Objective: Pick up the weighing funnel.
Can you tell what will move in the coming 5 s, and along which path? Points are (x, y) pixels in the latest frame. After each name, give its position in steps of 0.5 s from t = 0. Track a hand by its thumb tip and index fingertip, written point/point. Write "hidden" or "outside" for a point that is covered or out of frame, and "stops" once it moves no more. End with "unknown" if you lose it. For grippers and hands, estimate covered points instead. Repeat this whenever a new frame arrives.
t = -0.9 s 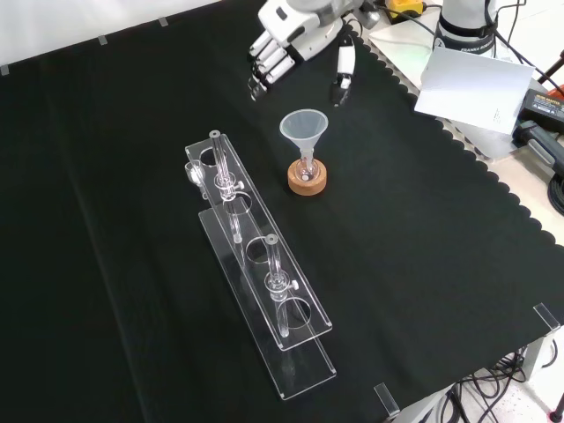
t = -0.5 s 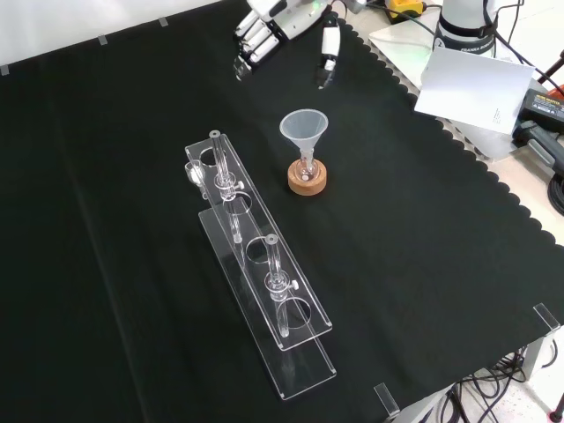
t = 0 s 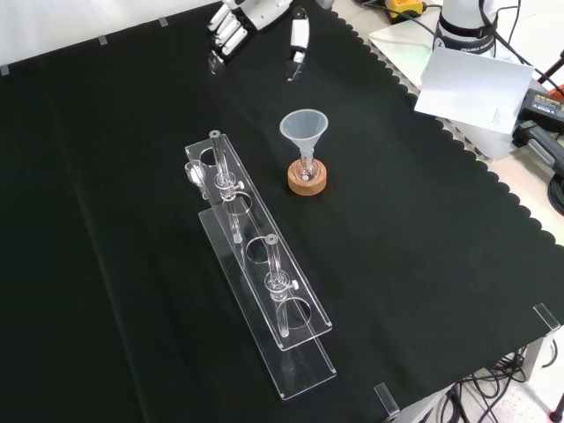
white five-fingered robot hand: (290, 78)/(214, 71) (269, 82)/(200, 78) (248, 100)/(185, 98) (236, 137)/(178, 142) (234, 152)/(175, 157) (233, 158)/(173, 165) (231, 162)/(175, 169) (229, 165)/(176, 172) (229, 168)/(178, 176) stops

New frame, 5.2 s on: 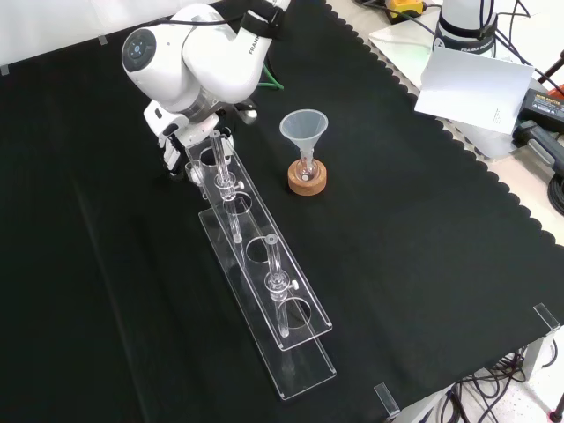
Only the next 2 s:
small clear glass weighing funnel: (196, 176) (197, 177) (199, 177) (196, 168) (194, 148)
white five-fingered robot hand: (225, 169)/(175, 179) (219, 170)/(179, 179) (211, 171)/(185, 177) (209, 163)/(182, 168) (208, 142)/(178, 144)

